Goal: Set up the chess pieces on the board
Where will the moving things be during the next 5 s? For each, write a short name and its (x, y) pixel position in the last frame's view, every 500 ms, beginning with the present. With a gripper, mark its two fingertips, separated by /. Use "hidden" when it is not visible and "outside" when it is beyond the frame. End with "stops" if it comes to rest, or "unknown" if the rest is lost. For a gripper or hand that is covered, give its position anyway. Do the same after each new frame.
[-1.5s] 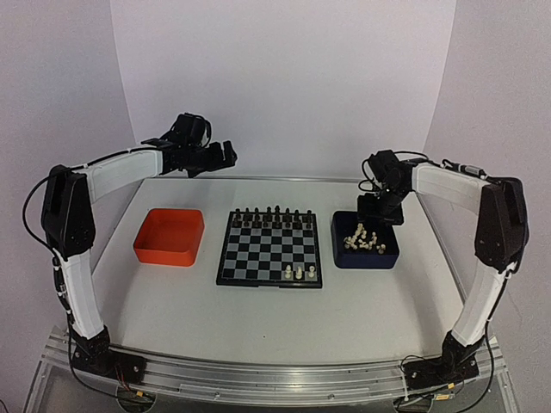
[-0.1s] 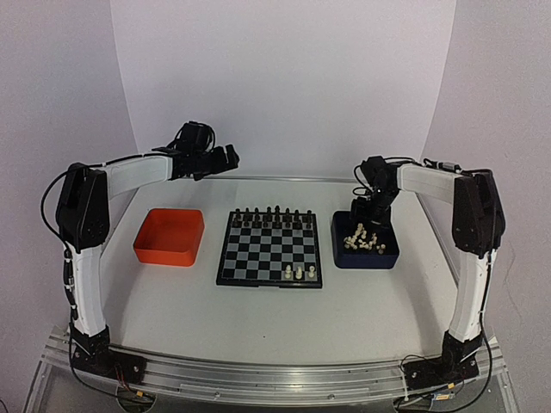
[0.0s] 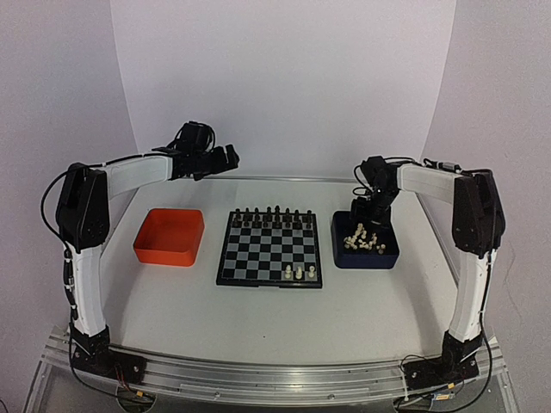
white chess king: (351, 243) (351, 243) (351, 243) (351, 243) (351, 243) (351, 243) (351, 243) (351, 242) (350, 242) (351, 236) (354, 227)
left gripper: (239, 160)/(227, 163) (241, 162)/(228, 165) (243, 163)/(230, 167) (242, 166)/(229, 169) (241, 168)/(228, 172) (241, 170)/(228, 174) (241, 171)/(227, 175) (240, 174)/(227, 178) (240, 175)/(226, 178) (240, 173)/(226, 176) (242, 169)/(227, 173)
right gripper: (355, 220)/(374, 228) (355, 227)/(370, 233) (356, 233)/(366, 239) (353, 238)/(360, 241) (353, 239)/(359, 242) (352, 242)/(358, 242) (350, 245)/(356, 244) (350, 247)/(355, 244) (350, 246)/(354, 244) (351, 241)/(355, 238) (354, 231)/(357, 229)

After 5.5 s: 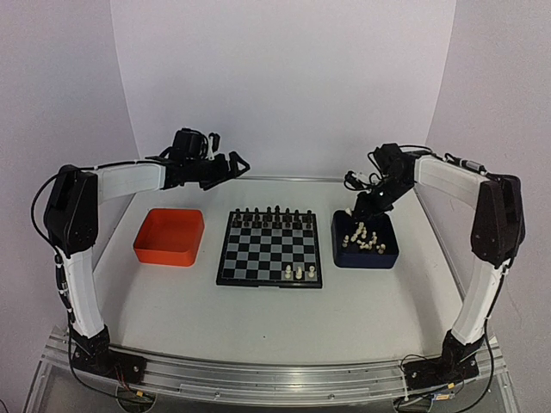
white chess king: (351, 214) (331, 219) (314, 224) (309, 222) (304, 227) (302, 230) (293, 208) (282, 181) (277, 174) stops
left gripper: (250, 167)/(232, 172) (278, 190)/(261, 195) (299, 207)/(284, 213) (302, 214)/(290, 220) (302, 219)/(293, 223) (300, 221)/(295, 224) (288, 201)/(285, 204) (273, 176)/(272, 179) (269, 170)/(267, 173) (266, 165)/(265, 168) (270, 168)/(263, 173)
right gripper: (351, 219)/(355, 216) (332, 225)/(336, 226) (316, 231)/(320, 234) (311, 227)/(315, 229) (306, 230)/(309, 232) (300, 229)/(305, 230) (293, 202)/(301, 210) (286, 172)/(296, 187) (277, 164)/(282, 180) (273, 162)/(275, 174) (273, 169)/(275, 176)

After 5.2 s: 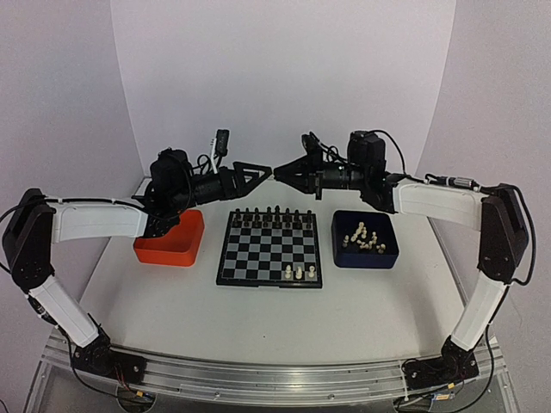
white chess king: (275, 176) (286, 224) (269, 260) (273, 268) (274, 269) hidden hidden hidden hidden (275, 270) (275, 270)
left gripper: (272, 170)/(263, 176) (228, 172)/(206, 181) (207, 197)/(191, 202) (206, 201)/(189, 206) (207, 201)/(190, 206) (207, 201)/(190, 205) (207, 201)/(190, 205) (207, 200)/(191, 205) (208, 200)/(191, 204) (209, 191)/(191, 195) (213, 177)/(198, 182)
right gripper: (274, 171)/(275, 178) (289, 219)/(292, 223) (269, 256)/(273, 260) (271, 265)/(276, 267) (272, 270)/(277, 272) (272, 272)/(278, 274) (273, 274)/(279, 275) (273, 274)/(280, 277) (272, 272)/(281, 275) (264, 240)/(278, 247) (331, 208)/(358, 207)

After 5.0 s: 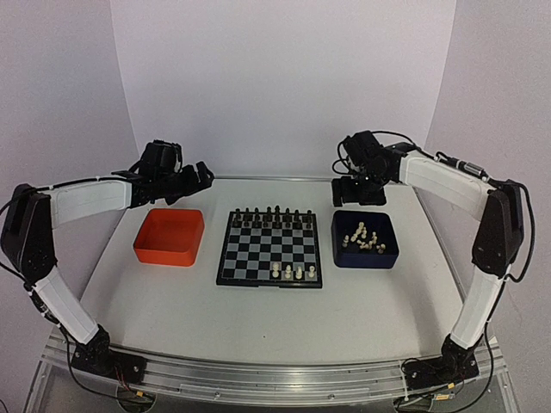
white chess queen: (356, 234) (356, 234) (356, 234) (356, 234) (356, 234) (356, 234) (356, 234) (356, 233) (352, 227) (334, 218) (306, 217)
left gripper: (214, 176)/(199, 181) (210, 155)/(195, 159) (212, 154)/(197, 159) (210, 154)/(196, 159) (210, 154)/(195, 159) (210, 155)/(195, 160) (210, 157)/(194, 162) (208, 156)/(193, 161) (213, 158)/(198, 165) (230, 160)/(215, 172) (268, 187)/(257, 201)
right gripper: (336, 206)/(363, 205) (355, 206)/(381, 213) (352, 220)/(375, 229) (351, 226)/(367, 232) (350, 230)/(363, 235) (351, 231)/(362, 236) (353, 232)/(360, 236) (354, 230)/(359, 233) (349, 224)/(354, 227) (332, 220)/(337, 221) (304, 219)/(309, 220)

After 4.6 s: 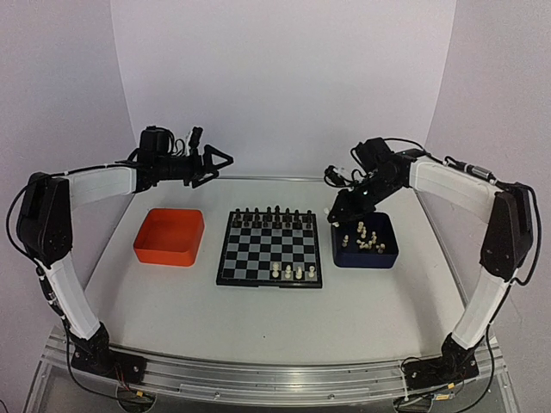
white chess queen: (331, 217) (300, 217) (285, 219) (284, 219) (279, 214) (261, 195) (256, 178) (256, 176) (256, 174) (262, 197) (268, 220)
left gripper: (233, 160)/(219, 174) (276, 194)/(267, 207) (281, 205)/(270, 216) (281, 208)/(274, 215) (275, 205)/(271, 211) (254, 188)/(251, 194) (246, 173)/(244, 179) (247, 170)/(245, 176) (248, 168)/(245, 174) (232, 172)/(222, 179) (216, 177)/(198, 183)
right gripper: (328, 219)/(333, 220) (298, 219)/(303, 219) (282, 221)/(288, 221) (281, 222)/(287, 222) (280, 219)/(289, 222) (275, 204)/(295, 213) (266, 174)/(275, 190) (256, 165)/(259, 182) (255, 167)/(257, 176) (262, 191)/(265, 197) (269, 214)/(273, 218)

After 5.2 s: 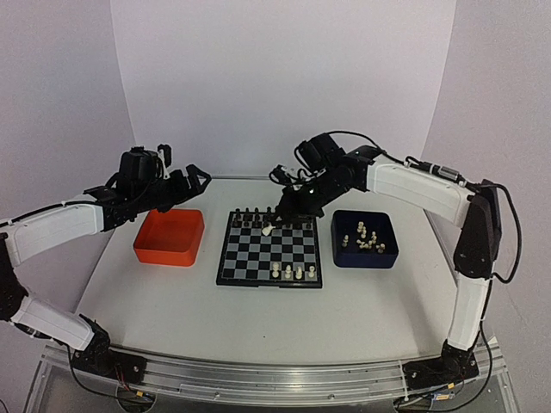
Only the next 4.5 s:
white chess queen: (270, 227) (264, 261) (263, 260) (263, 266) stops
left gripper: (211, 178)/(190, 185) (203, 186)/(185, 191) stops
right gripper: (271, 222)/(275, 225) (262, 256)/(267, 259) (261, 256)/(266, 258) (261, 264)/(266, 266) (261, 267)/(266, 269) (261, 268)/(266, 269) (260, 268)/(266, 270) (259, 269)/(266, 271) (257, 270)/(266, 273) (246, 251)/(260, 258)

